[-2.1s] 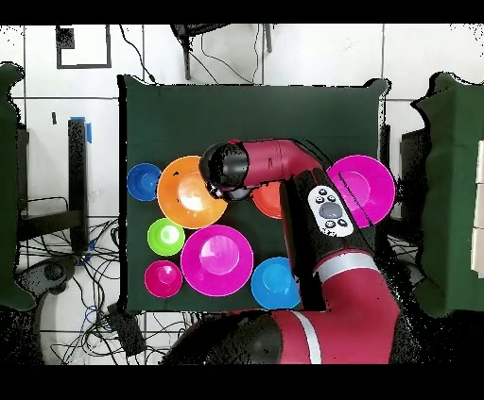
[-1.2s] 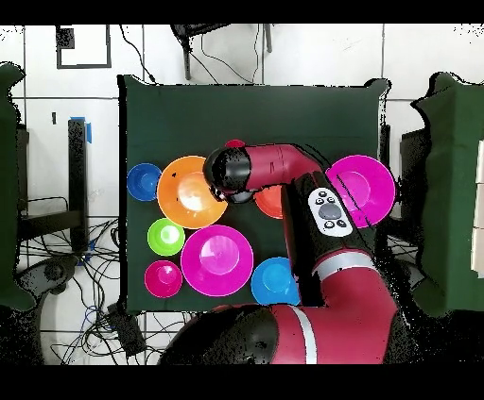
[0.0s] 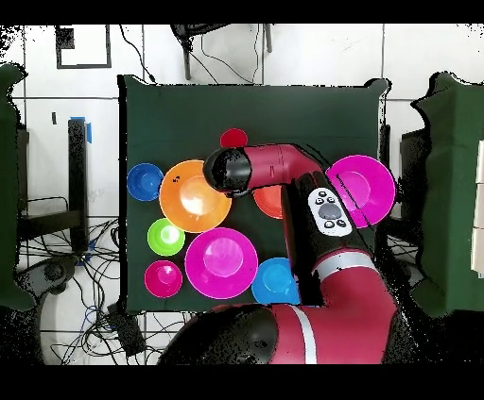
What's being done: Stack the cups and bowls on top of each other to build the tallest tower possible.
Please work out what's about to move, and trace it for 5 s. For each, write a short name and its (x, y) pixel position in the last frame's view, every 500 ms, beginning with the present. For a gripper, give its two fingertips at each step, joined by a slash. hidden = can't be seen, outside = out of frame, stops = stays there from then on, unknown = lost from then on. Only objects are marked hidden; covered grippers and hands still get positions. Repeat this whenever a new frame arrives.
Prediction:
small red cup: (234, 141) (236, 148) (238, 151) (238, 152) hidden hidden (238, 152) stops
gripper: (230, 173)/(231, 172) (226, 187)/(238, 180) (225, 200)/(237, 193) (223, 195)/(235, 187) (221, 186)/(234, 179) (219, 180)/(232, 173) (203, 169)/(216, 162) (184, 155)/(198, 148) (184, 147)/(198, 141) (194, 158)/(207, 153) (198, 153)/(212, 147)

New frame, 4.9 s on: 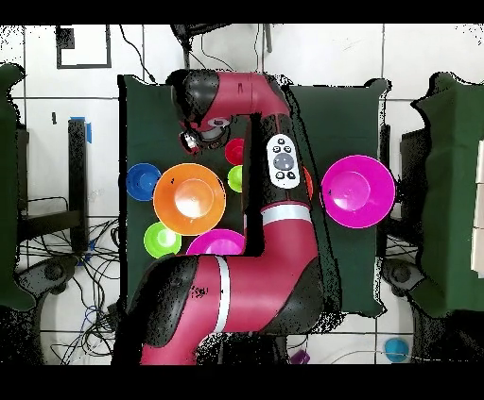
gripper: (198, 155)/(212, 149) (200, 147)/(214, 141) (196, 148)/(210, 140) (185, 152)/(199, 143) (184, 170)/(197, 162) (178, 188)/(191, 181) (182, 198)/(182, 198) (183, 203)/(183, 203) (184, 205)/(184, 205) (186, 209)/(186, 209) (190, 216)/(190, 216)

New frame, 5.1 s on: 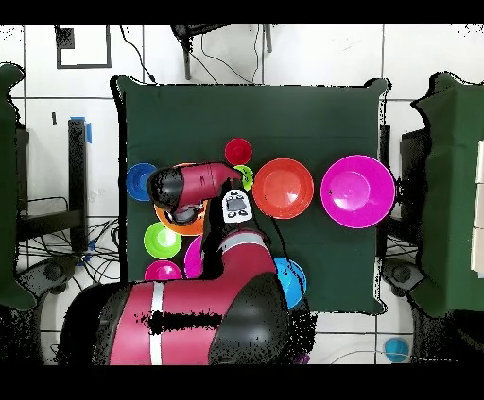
large orange bowl: (189, 199) (190, 195) (191, 190) (190, 181) (189, 174) stops
gripper: (191, 217)/(191, 217) (190, 212)/(190, 212) (190, 207)/(190, 207) (190, 198)/(190, 198) (190, 191)/(190, 191) (190, 190)/(190, 190) (190, 189)/(190, 189) (185, 175)/(185, 175) (184, 167)/(184, 167) (216, 162)/(216, 162) (262, 161)/(262, 161)

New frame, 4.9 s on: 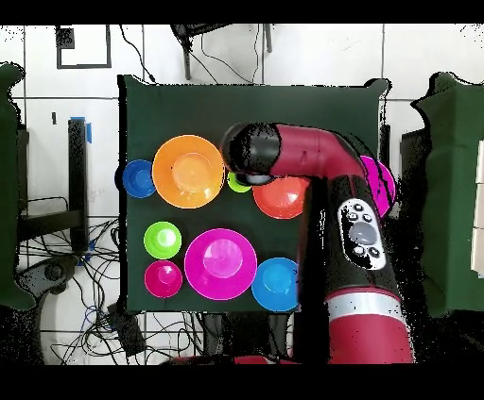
gripper: (254, 160)/(254, 160) (289, 166)/(289, 166) (304, 173)/(304, 173) (309, 168)/(309, 168) (312, 164)/(312, 164) (296, 167)/(308, 160) (288, 166)/(300, 158) (291, 168)/(303, 160) (301, 170)/(312, 162) (300, 175)/(311, 167) (298, 175)/(309, 167)

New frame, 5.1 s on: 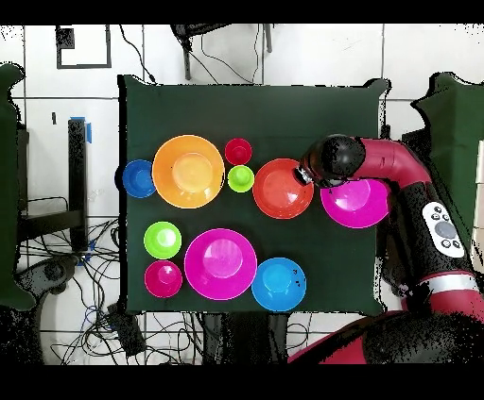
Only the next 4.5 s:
red-orange bowl: (283, 189) (283, 189) (283, 189) (282, 189) (281, 189) (282, 188) (289, 185) (295, 184) (299, 186) (296, 188)
gripper: (299, 175)/(310, 167) (301, 177)/(312, 169) (294, 182)/(305, 174) (296, 179)/(300, 176) (296, 176)/(298, 175) (298, 176)/(299, 174) (308, 171)/(309, 170) (317, 168)/(317, 168) (323, 170)/(323, 170) (319, 171)/(319, 171)

